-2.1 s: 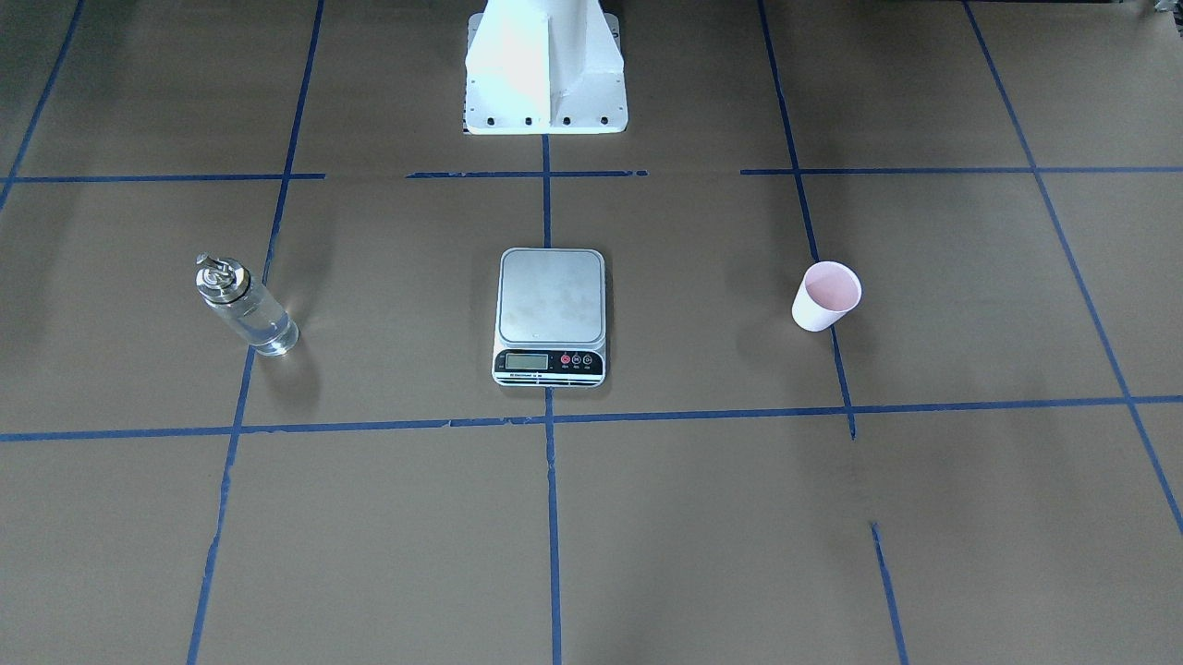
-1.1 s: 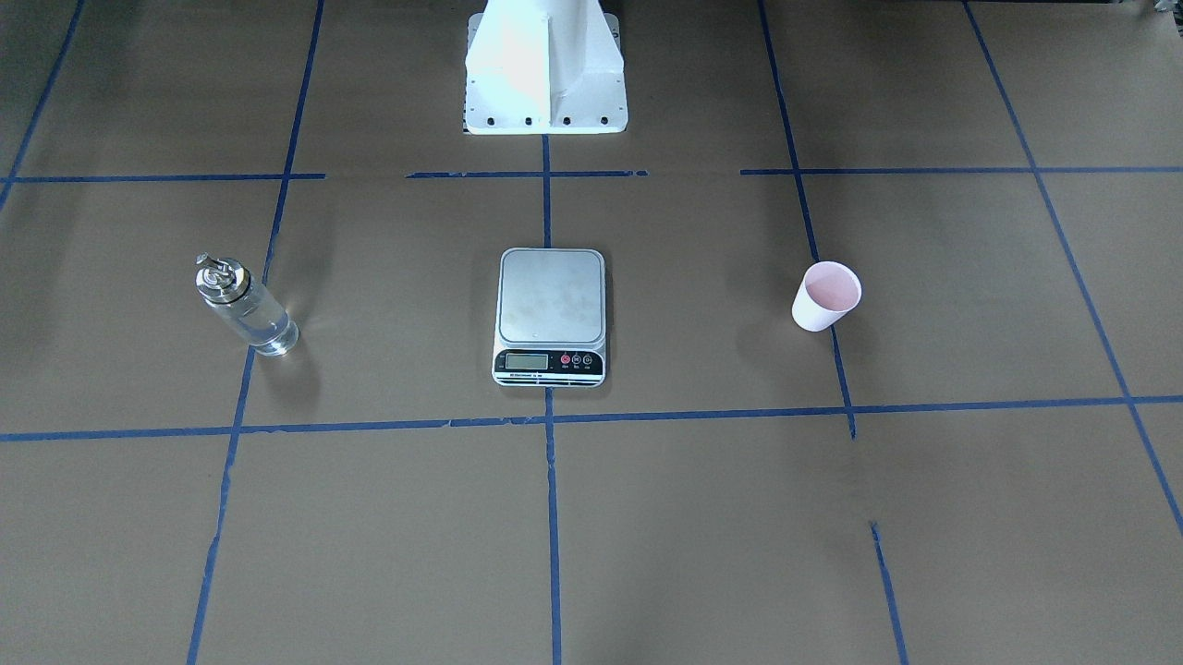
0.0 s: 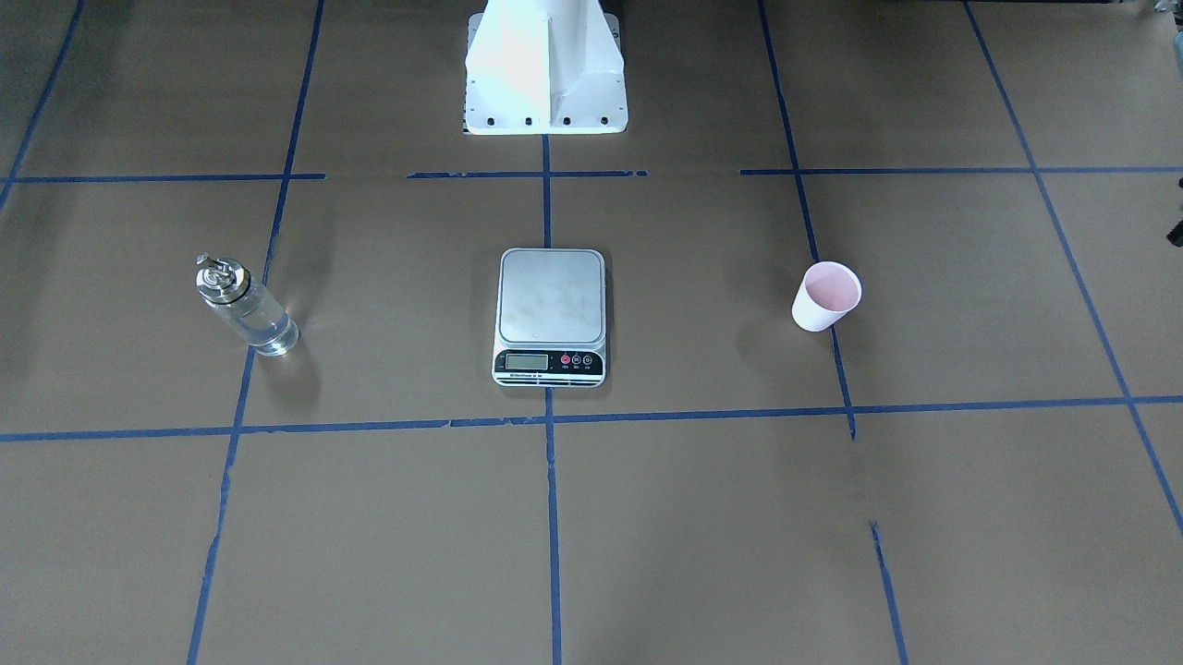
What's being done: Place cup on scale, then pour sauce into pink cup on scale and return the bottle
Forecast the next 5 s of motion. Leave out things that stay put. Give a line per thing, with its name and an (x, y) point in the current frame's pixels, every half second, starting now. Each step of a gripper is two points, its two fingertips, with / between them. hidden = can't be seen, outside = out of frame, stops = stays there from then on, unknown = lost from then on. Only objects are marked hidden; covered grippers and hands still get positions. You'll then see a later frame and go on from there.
pink cup: (826, 296) (826, 296) (826, 296) (826, 296) (819, 296) (785, 295) (697, 294) (609, 292) (578, 293) stops
right gripper: outside outside outside (852, 279)/(887, 281) (845, 284)/(863, 286) (811, 288)/(819, 290) (724, 288)/(731, 289) (637, 288)/(644, 288) (605, 289)/(612, 289) (597, 282)/(622, 286) (606, 266)/(668, 277)

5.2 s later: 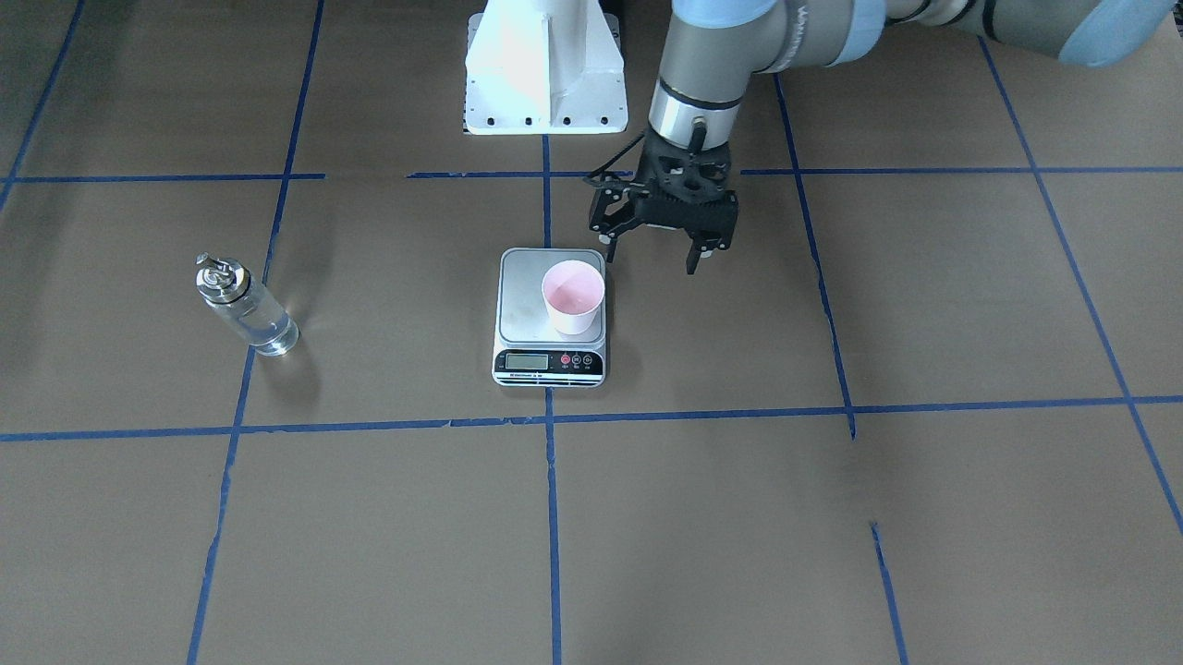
left gripper: outside outside outside outside (194, 199)/(266, 194) (194, 235)/(268, 229) (194, 276)/(269, 269) (197, 296)/(273, 289) (200, 306)/(279, 298) (204, 316)/(283, 306) (208, 324)/(286, 315)

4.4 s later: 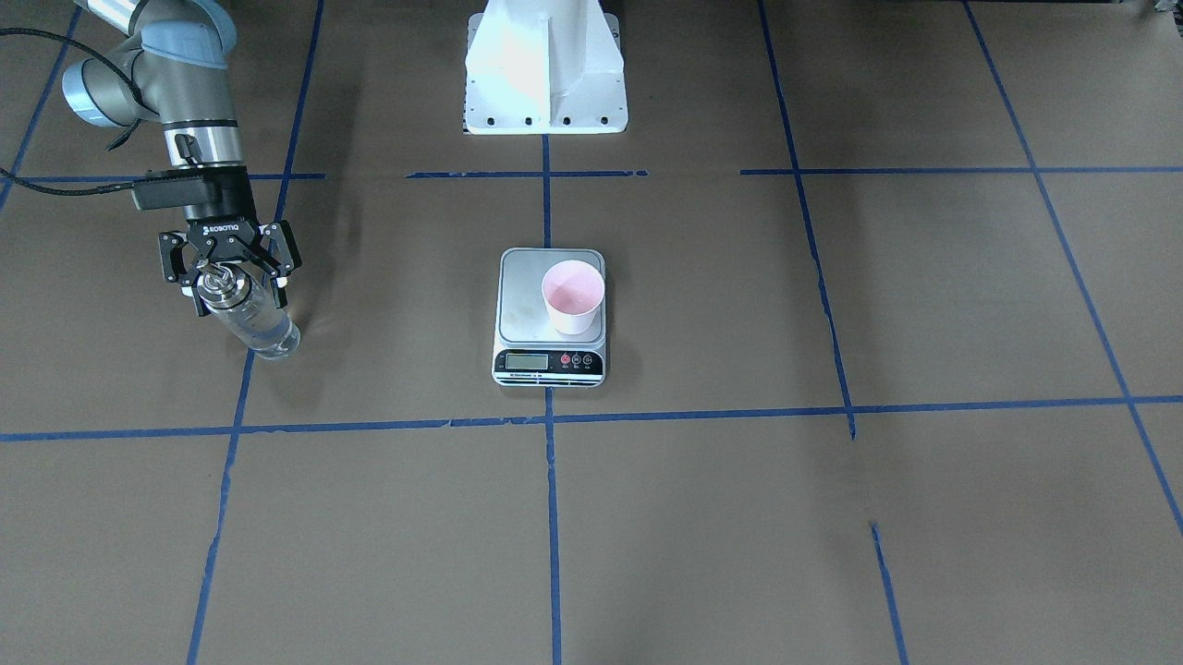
clear glass bottle with metal spout: (249, 312) (249, 313) (247, 314) (233, 314) (270, 309) (375, 297) (418, 290) (441, 284) (456, 283) (454, 292) (451, 301)
left gripper: (203, 314)/(283, 305) (207, 323)/(286, 313) (210, 331)/(287, 322) (204, 334)/(267, 329) (238, 331)/(304, 326) (341, 315)/(406, 318) (388, 303)/(445, 312) (414, 295)/(462, 307) (434, 291)/(472, 306) (438, 300)/(466, 315) (443, 309)/(461, 325)

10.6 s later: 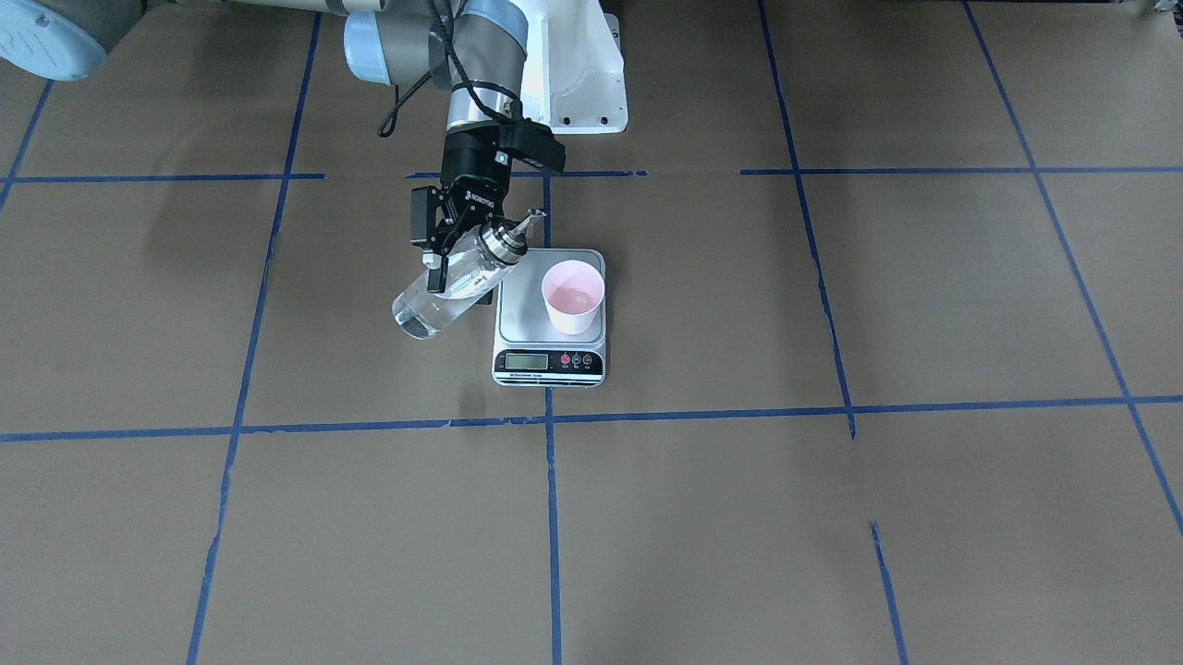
clear glass bottle with metal spout: (458, 281) (408, 267) (357, 256) (317, 270) (277, 284) (261, 292) stops
left gripper: (434, 290)/(482, 301) (381, 284)/(438, 287) (328, 280)/(394, 274) (288, 293)/(353, 288) (247, 305)/(311, 301) (230, 312)/(294, 308) (230, 315)/(294, 311) (228, 307)/(299, 304) (227, 293)/(307, 291) (226, 280)/(315, 278) (157, 287)/(240, 285)

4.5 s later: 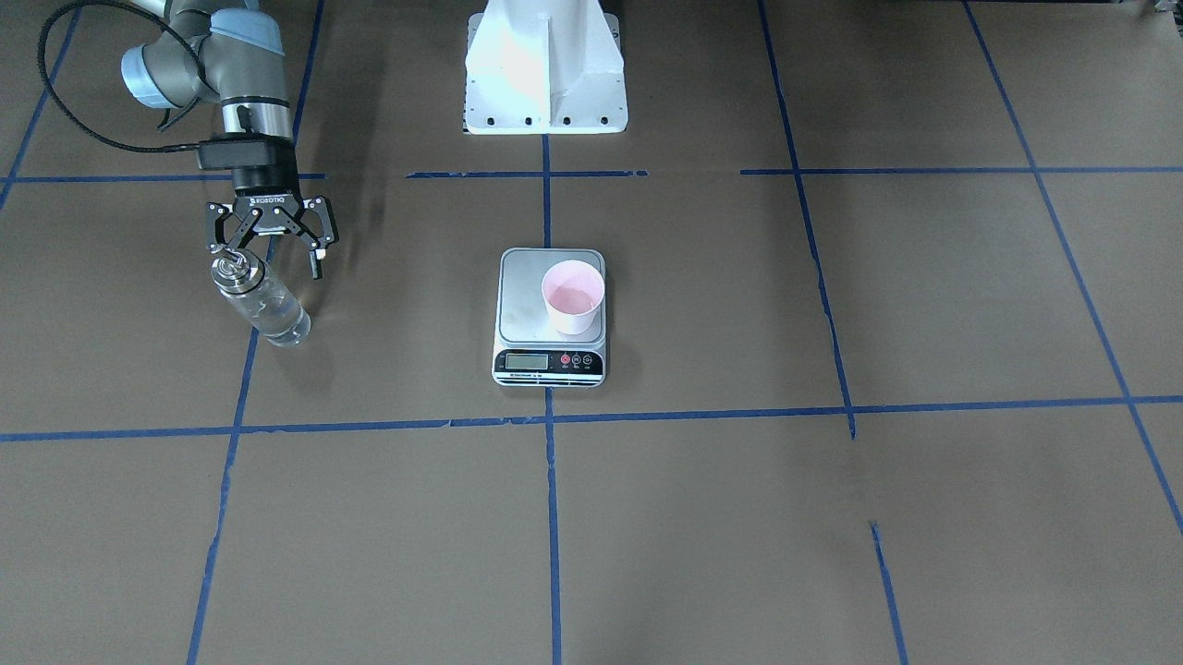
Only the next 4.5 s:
left gripper: (225, 279)/(316, 277) (151, 288)/(233, 286) (77, 297)/(150, 294) (2, 306)/(67, 303) outside outside outside outside outside outside

